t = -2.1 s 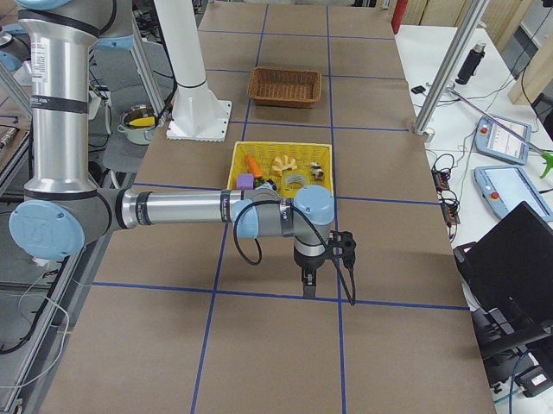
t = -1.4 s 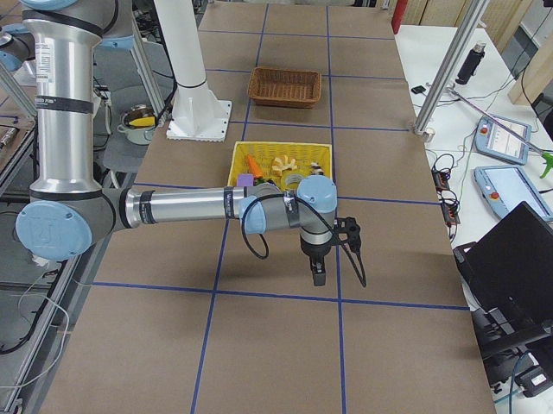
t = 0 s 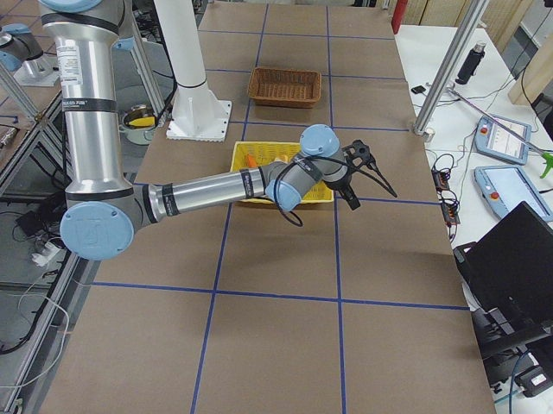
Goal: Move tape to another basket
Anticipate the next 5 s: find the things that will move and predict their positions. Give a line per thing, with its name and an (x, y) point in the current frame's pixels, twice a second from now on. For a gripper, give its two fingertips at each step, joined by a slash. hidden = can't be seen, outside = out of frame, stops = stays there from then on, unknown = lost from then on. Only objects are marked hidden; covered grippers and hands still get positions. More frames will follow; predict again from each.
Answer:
yellow tape roll: hidden hidden hidden (295, 182) (296, 182) (307, 176) (318, 171) (326, 151) (331, 114) (332, 86) (329, 71)
robot's left gripper: outside outside outside outside outside outside outside outside outside/(336, 2) (339, 23)/(334, 20) (327, 45)/(319, 40)
robot's right gripper: (340, 185)/(354, 207) (328, 166)/(339, 184) (308, 168)/(319, 183) (302, 179)/(314, 190) (301, 185)/(312, 195) (301, 187)/(306, 191) (318, 176)/(322, 180) (339, 146)/(342, 151) (338, 113)/(339, 118) (331, 89)/(332, 93) (328, 77)/(329, 81)

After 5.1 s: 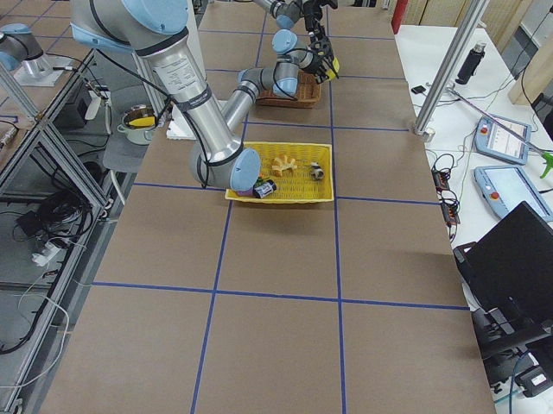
yellow tape roll: (328, 67) (325, 64) (321, 63) (318, 63) (315, 64) (312, 65) (308, 69) (303, 77) (299, 85) stops
robot's left gripper: (323, 50)/(314, 44) (320, 55)/(311, 49) (320, 57)/(311, 51) (318, 58)/(315, 53) (319, 59)/(315, 55) (314, 60)/(314, 55) (309, 68)/(311, 62) (302, 78)/(303, 73) (299, 83)/(299, 78) (301, 79)/(301, 73) (324, 57)/(322, 49)
robot's right gripper: (326, 74)/(327, 79) (323, 70)/(324, 75) (320, 68)/(321, 73) (312, 60)/(316, 75) (306, 62)/(311, 82) (337, 96)/(343, 115) (355, 146)/(364, 167) (351, 182)/(362, 207) (350, 185)/(361, 211) (350, 185)/(361, 210) (344, 203)/(353, 230)

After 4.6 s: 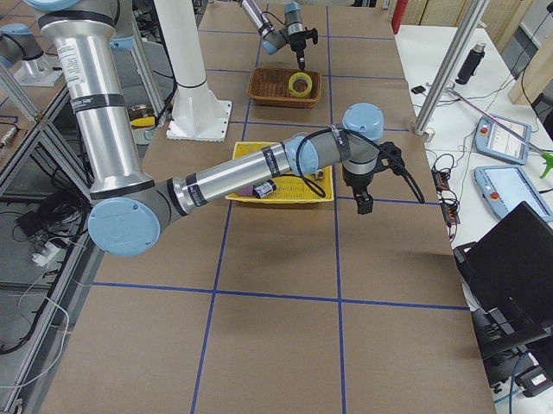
robot's left gripper: (303, 77)/(302, 70) (327, 53)/(326, 46) (346, 22)/(343, 23) outside outside outside outside stops
robot's right gripper: (350, 186)/(361, 211) (341, 209)/(349, 237) (324, 238)/(328, 268) (322, 249)/(326, 280) (324, 257)/(328, 288) (323, 258)/(327, 289) (321, 262)/(324, 293) (321, 265)/(325, 296) (319, 258)/(323, 288) stops

